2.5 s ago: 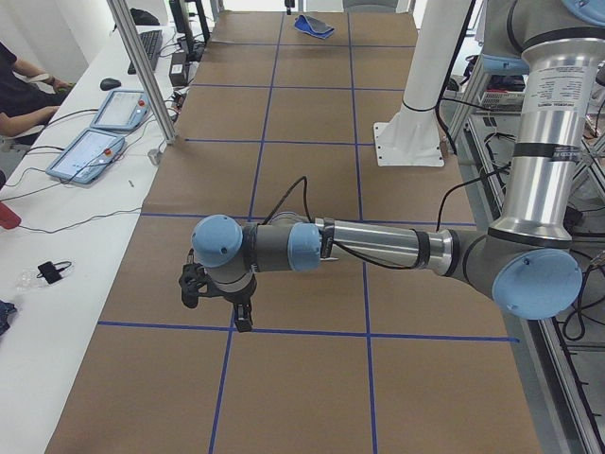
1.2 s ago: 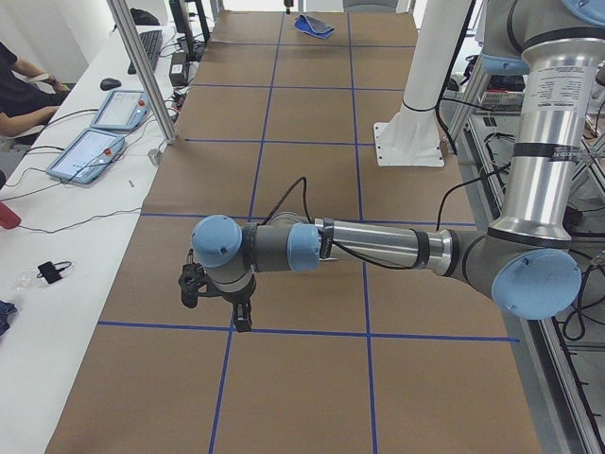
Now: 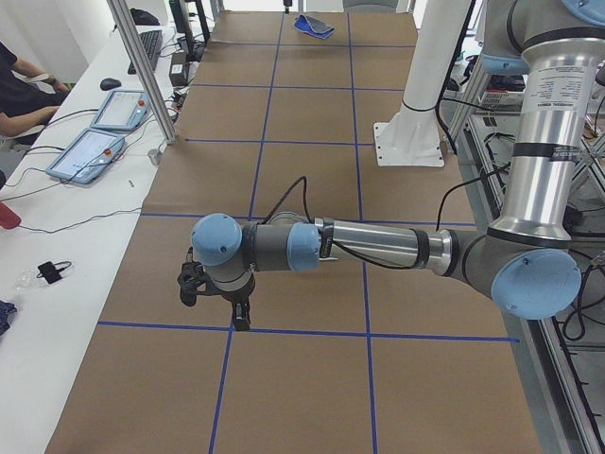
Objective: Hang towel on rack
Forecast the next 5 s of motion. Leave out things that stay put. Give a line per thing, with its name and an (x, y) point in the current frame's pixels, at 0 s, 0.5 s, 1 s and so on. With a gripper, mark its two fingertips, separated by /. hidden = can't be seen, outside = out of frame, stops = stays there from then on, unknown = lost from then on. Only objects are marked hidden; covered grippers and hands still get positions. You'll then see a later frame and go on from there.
robot's right gripper: (286, 15)/(289, 8) (286, 14)/(288, 7) (287, 13)/(290, 6) (287, 14)/(291, 6) (292, 18)/(294, 9) (301, 23)/(301, 14) (304, 19)/(305, 9) (302, 18)/(303, 8) (301, 20)/(302, 9) (302, 22)/(303, 13) (303, 23)/(304, 18)

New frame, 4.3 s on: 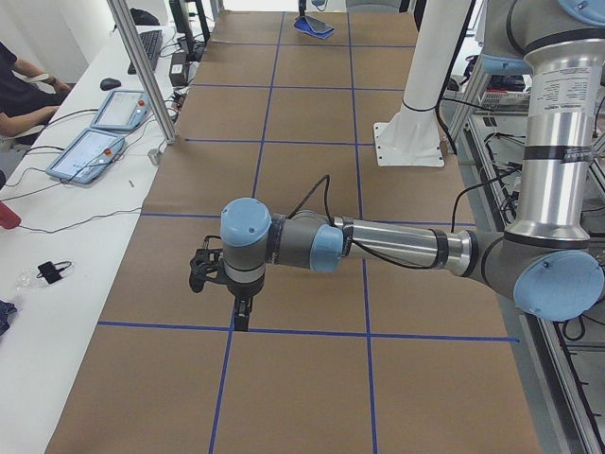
blue and grey towel: (314, 26) (314, 26) (303, 26) (286, 26) (268, 26) (267, 34) (278, 49) (285, 59) (291, 69) (297, 78) (297, 78)
robot's left gripper: (243, 326)/(248, 291) (242, 325)/(247, 290) (242, 322)/(247, 288) (241, 307)/(248, 273) (226, 254)/(233, 225) (238, 183)/(234, 158) (262, 127)/(250, 107) (267, 101)/(251, 83) (279, 91)/(262, 74) (291, 83)/(274, 67) (297, 72)/(280, 55)
robot's right gripper: (302, 21)/(303, 11) (303, 23)/(304, 15) (301, 20)/(301, 20) (283, 12)/(283, 12) (260, 5)/(260, 4) (257, 16)/(257, 16) (274, 35)/(274, 34) (294, 49)/(294, 49) (298, 55)/(298, 55) stops

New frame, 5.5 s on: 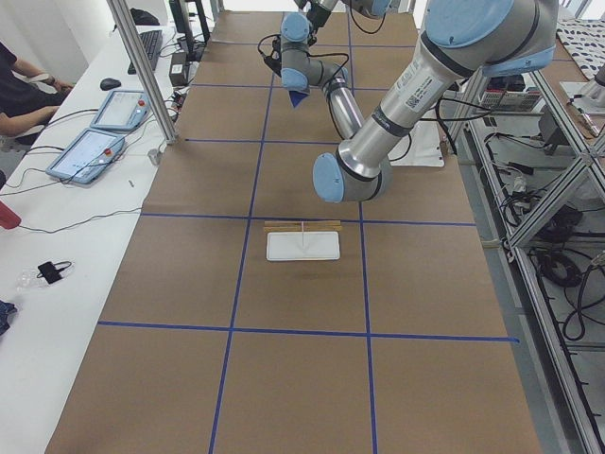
blue and grey towel: (297, 78) (293, 87) (290, 96) (285, 111) (279, 133) (280, 164) (286, 202) (287, 214) (288, 224) stops
robot's left gripper: (297, 71)/(281, 55) (294, 67)/(288, 60) (286, 65)/(286, 65) (275, 78)/(275, 77) (267, 103)/(267, 103) (275, 149)/(275, 148) (287, 197)/(286, 197) (297, 235)/(297, 235) (297, 251)/(297, 251) (298, 262)/(296, 255) (292, 287)/(285, 260)
robot's right gripper: (296, 57)/(296, 56) (297, 57)/(297, 57) (301, 56)/(298, 53) (303, 46)/(297, 36) (292, 31)/(288, 18) (284, 29)/(283, 17) (283, 27)/(281, 16) (283, 26)/(282, 15) (282, 26)/(282, 15) (281, 23)/(281, 12) (283, 21)/(283, 10)

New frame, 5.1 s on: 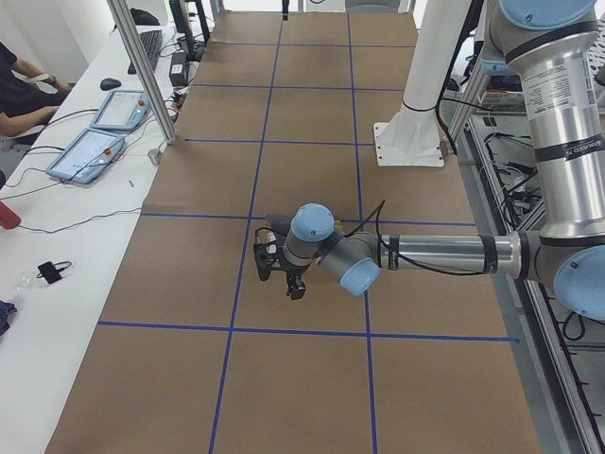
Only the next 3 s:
robot's left gripper: (289, 293)/(282, 264) (272, 322)/(275, 291) (262, 332)/(267, 300) (254, 329)/(257, 295) (256, 331)/(258, 297) (259, 341)/(263, 306) (260, 343)/(264, 309)
robot's right gripper: (285, 21)/(285, 10) (285, 16)/(289, 5) (283, 5)/outside (286, 8)/outside stops

